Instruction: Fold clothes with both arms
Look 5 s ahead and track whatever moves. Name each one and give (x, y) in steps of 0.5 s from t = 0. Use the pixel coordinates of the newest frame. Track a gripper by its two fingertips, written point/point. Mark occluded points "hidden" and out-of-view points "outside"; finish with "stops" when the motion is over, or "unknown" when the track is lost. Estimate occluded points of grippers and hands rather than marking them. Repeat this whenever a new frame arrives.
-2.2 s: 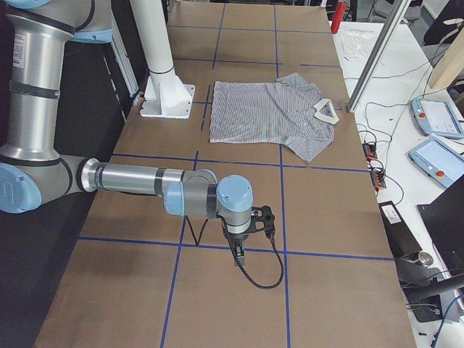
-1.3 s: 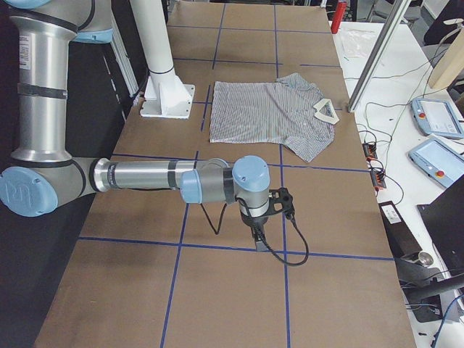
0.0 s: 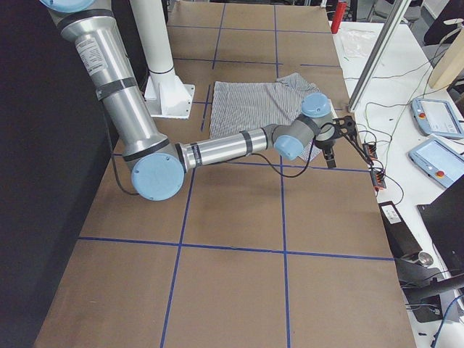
robot's right gripper: (327, 147)/(332, 166) (324, 136)/(326, 151) (315, 145)/(317, 157) (310, 150)/(312, 161) (309, 153)/(310, 163) (308, 154)/(310, 164) (308, 155)/(309, 164) (309, 159)/(309, 159) (311, 148)/(311, 148) (310, 125)/(310, 125) (307, 118)/(307, 118)

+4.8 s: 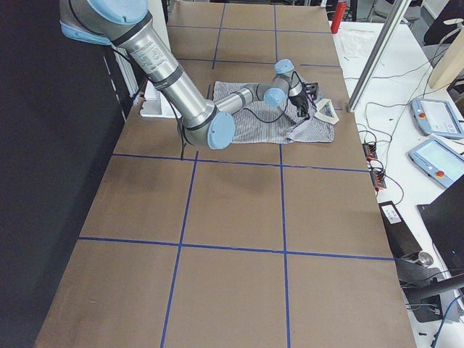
robot's left gripper: outside outside outside (299, 3)/(292, 8) (300, 23)/(296, 27) (299, 47)/(299, 52) (295, 64)/(297, 71) (296, 69)/(296, 77) stops
robot's right gripper: (308, 119)/(308, 119) (306, 116)/(306, 119) (312, 107)/(312, 118) (324, 112)/(327, 126) (330, 140)/(338, 158) (324, 162)/(334, 181) (321, 166)/(330, 185) stops

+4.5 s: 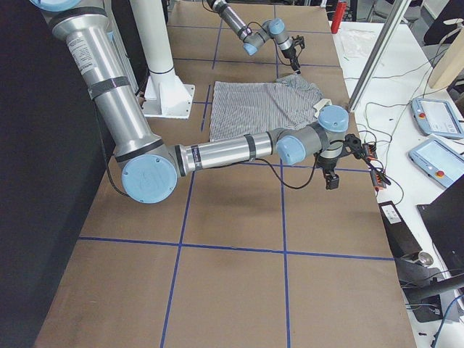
robot's left gripper: (298, 70)/(299, 76) (299, 71)/(299, 76) (299, 72)/(300, 76) (299, 72)/(300, 77) (299, 73)/(299, 77) (298, 73)/(299, 78) (298, 74)/(298, 78) (298, 77)/(298, 77) (303, 78)/(303, 78) (301, 87)/(301, 87) (300, 90)/(300, 91)

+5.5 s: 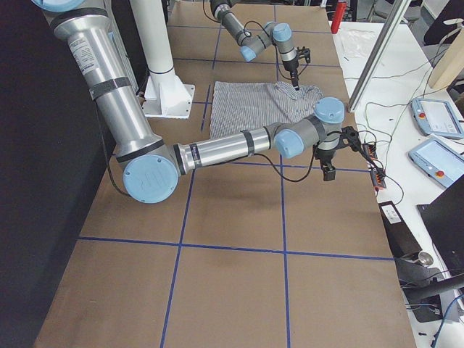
robot's left gripper: (297, 83)/(297, 91) (284, 69)/(282, 76) (259, 64)/(256, 69) (232, 74)/(231, 80) (222, 81)/(221, 84) stops
robot's right gripper: (318, 159)/(326, 179) (295, 133)/(297, 151) (249, 120)/(246, 136) (223, 124)/(218, 139) (218, 124)/(214, 139) (218, 124)/(214, 139) (218, 124)/(214, 139) (218, 124)/(214, 139) (218, 125)/(214, 138) (220, 132)/(216, 142) (217, 135)/(214, 144)

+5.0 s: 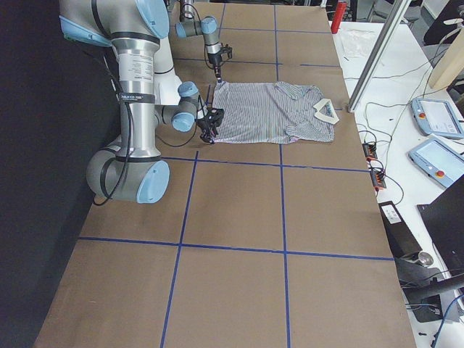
striped polo shirt: (271, 112) (271, 112) (271, 112) (259, 106) (252, 102) (259, 105) (266, 108) (271, 110) stops
robot's left gripper: (220, 84)/(220, 84) (221, 84)/(221, 84) (221, 83)/(221, 83) (213, 62)/(213, 62) (209, 44)/(209, 44) (239, 46)/(239, 46) (265, 53)/(265, 53) (282, 66)/(282, 66) (288, 76)/(288, 77) (288, 79)/(288, 79) (286, 73)/(285, 78)
robot's right gripper: (217, 135)/(213, 144) (215, 137)/(214, 142) (216, 137)/(215, 137) (209, 118)/(209, 118) (201, 98)/(201, 98) (229, 93)/(228, 93) (261, 97)/(261, 97) (284, 116)/(284, 116) (297, 129)/(297, 129) (298, 134)/(298, 134) (301, 128)/(300, 134)

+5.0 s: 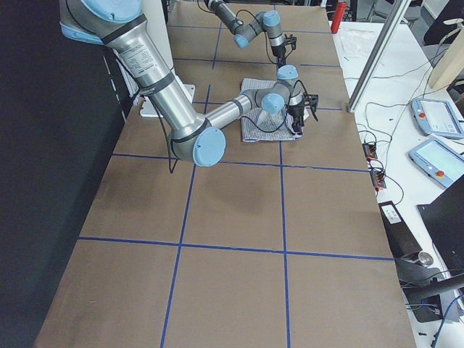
striped polo shirt: (272, 110) (272, 110) (272, 110) (272, 110) (272, 110) (272, 109) (273, 102) (276, 96) (281, 93) (286, 91) (289, 90)
robot's left gripper: (284, 72)/(283, 77) (264, 69)/(262, 76) (250, 78)/(250, 82) (246, 81)/(246, 85) (245, 84)/(244, 84) (245, 83)/(245, 83) (267, 69)/(267, 70) (292, 64)/(292, 64) (313, 64)/(313, 64) (318, 54)/(318, 59) (319, 45)/(316, 55)
robot's right gripper: (302, 127)/(300, 134) (302, 124)/(300, 137) (302, 124)/(300, 137) (302, 124)/(300, 137) (302, 124)/(300, 137) (302, 124)/(300, 137) (302, 123)/(300, 137) (302, 123)/(300, 136) (302, 121)/(301, 135) (303, 114)/(300, 127) (304, 101)/(300, 110)

